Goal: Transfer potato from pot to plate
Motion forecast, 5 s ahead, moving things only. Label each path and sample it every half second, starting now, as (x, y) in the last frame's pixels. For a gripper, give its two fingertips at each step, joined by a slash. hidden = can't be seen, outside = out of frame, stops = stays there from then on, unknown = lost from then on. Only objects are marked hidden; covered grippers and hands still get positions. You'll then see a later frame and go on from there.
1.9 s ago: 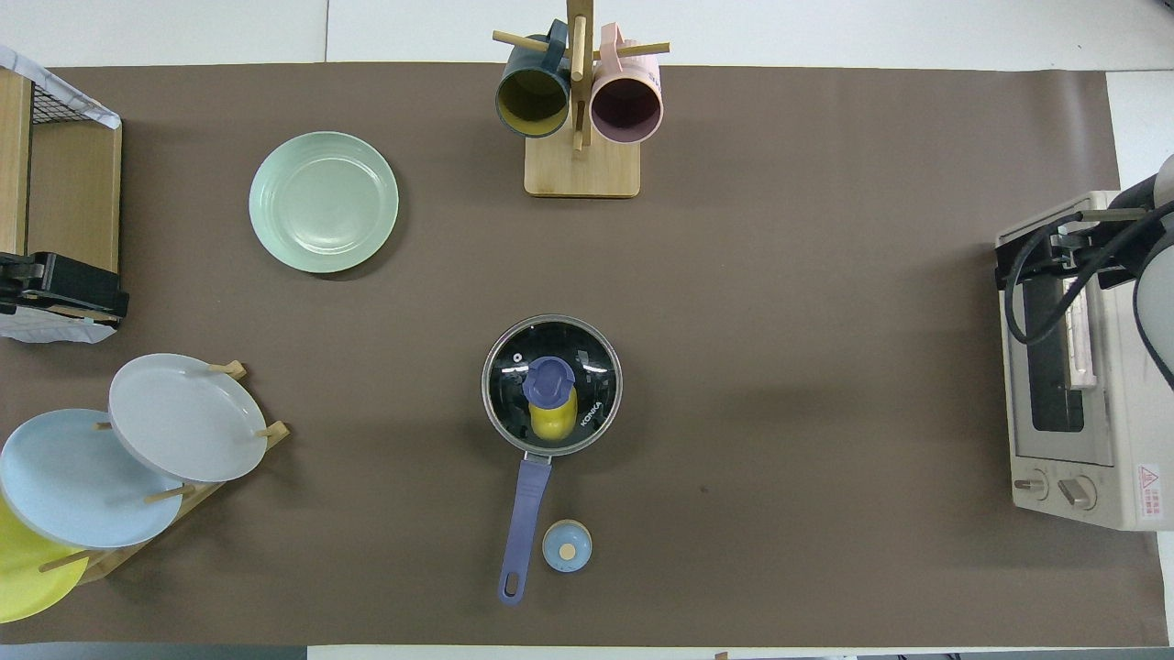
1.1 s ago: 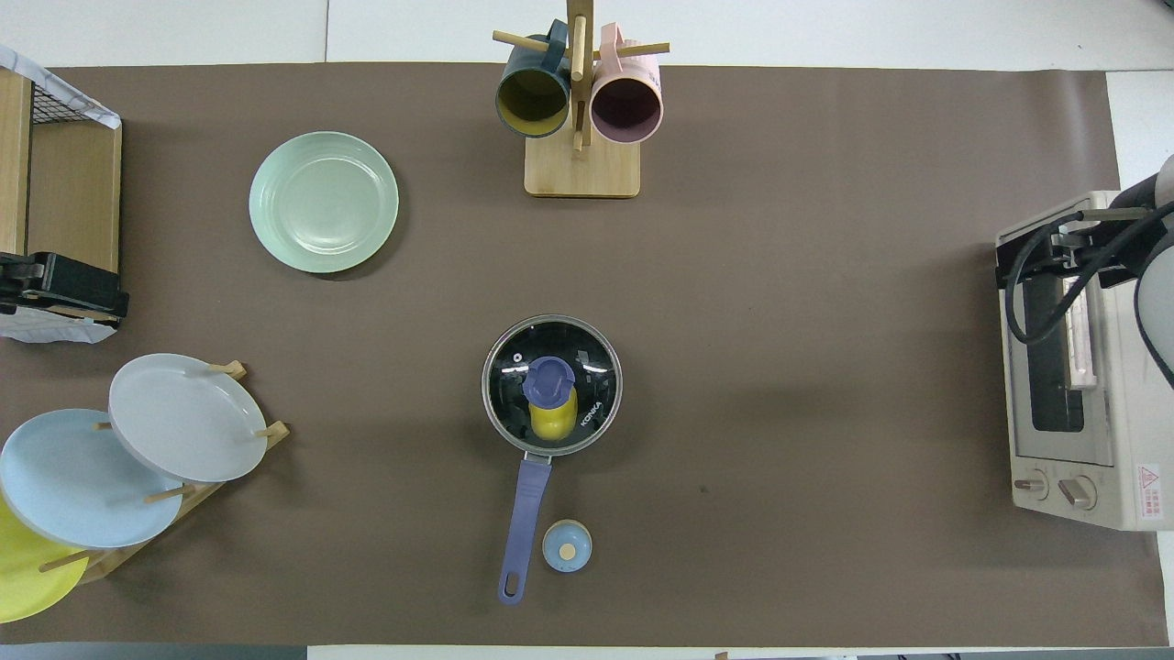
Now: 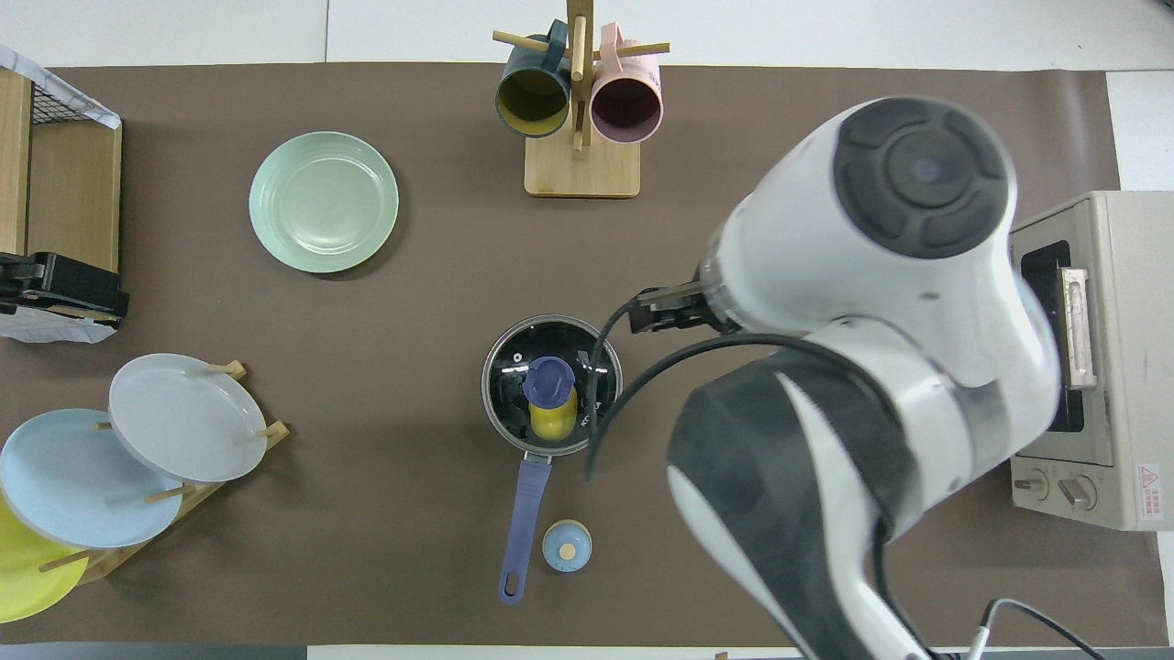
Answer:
glass lid with blue knob: (552, 383) (552, 383) (552, 383) (552, 383) (552, 383) (602, 343) (725, 283) (785, 278) (815, 285) (830, 289) (839, 288)
robot's left gripper: (113, 302)/(9, 301) (113, 302)/(9, 301) (113, 302)/(9, 301) (113, 302)/(9, 301) (113, 302)/(9, 301) (113, 302)/(9, 301) (113, 302)/(9, 301) (113, 302)/(9, 301) (113, 302)/(9, 301) (123, 303)/(19, 300) (210, 321)/(109, 318)
robot's right gripper: (743, 306)/(653, 321) (579, 368)/(500, 382) (580, 362)/(507, 377) (579, 364)/(512, 379) (570, 366)/(522, 376) (611, 324)/(561, 338) (751, 248)/(702, 265) (817, 250)/(773, 266) (842, 260)/(800, 278) (853, 264)/(813, 282) (865, 264)/(823, 283)

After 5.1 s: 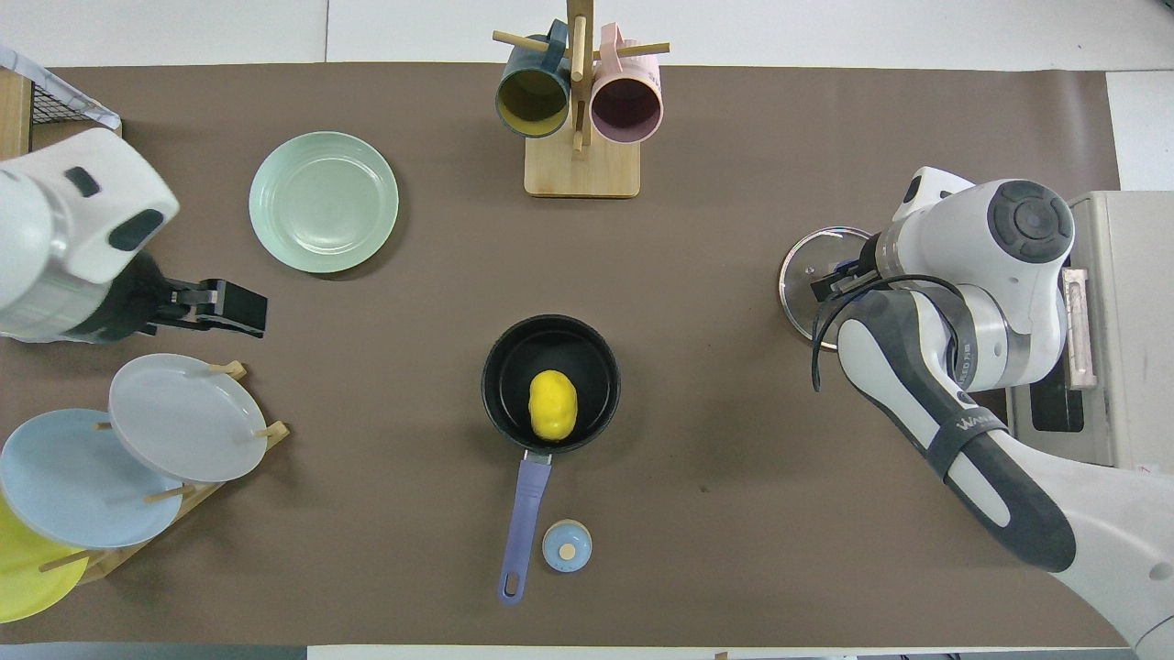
yellow potato: (552, 405) (552, 405) (552, 405) (552, 405) (552, 405) hidden hidden hidden hidden (438, 291) (257, 189)
robot's left gripper: (245, 322)/(145, 321) (448, 348)/(361, 353) (541, 351)/(467, 360) (562, 371)/(491, 381) (575, 385)/(507, 398) (586, 394)/(520, 408) (590, 408)/(525, 420) (584, 411)/(537, 420) (578, 400)/(539, 408) (461, 284)/(413, 298) (260, 199)/(216, 206)
robot's right gripper: (868, 263)/(822, 284) (882, 254)/(821, 278) (964, 242)/(885, 257) (1058, 268)/(966, 277) (1056, 283)/(963, 292) (1060, 283)/(967, 288) (1064, 281)/(971, 285) (1074, 281)/(980, 284) (1075, 281)/(981, 284) (1086, 282)/(991, 283) (1094, 280)/(998, 281)

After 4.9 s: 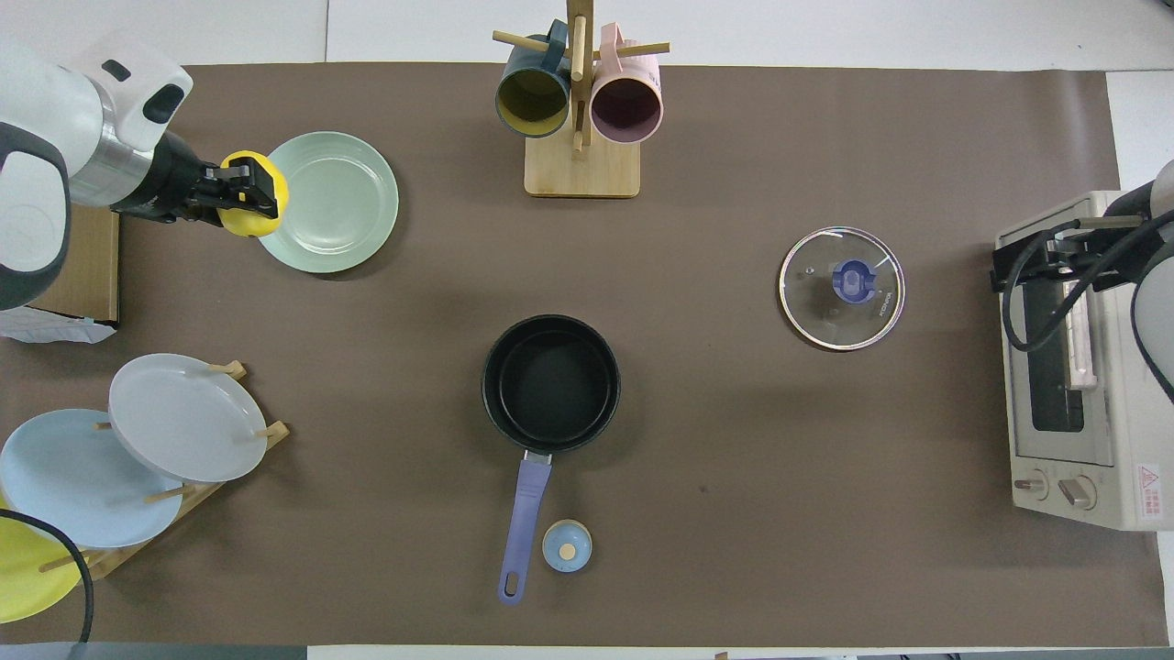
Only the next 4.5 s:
yellow potato: (251, 194) (282, 169) (308, 176) (316, 189) stops
robot's left gripper: (270, 207)/(225, 215) (298, 180)/(260, 181) (320, 187)/(283, 186) (327, 202)/(291, 199) (328, 204)/(290, 200) (298, 182)/(232, 176) (153, 195)/(63, 197) (70, 301)/outside (113, 309)/(9, 315) (100, 302)/outside

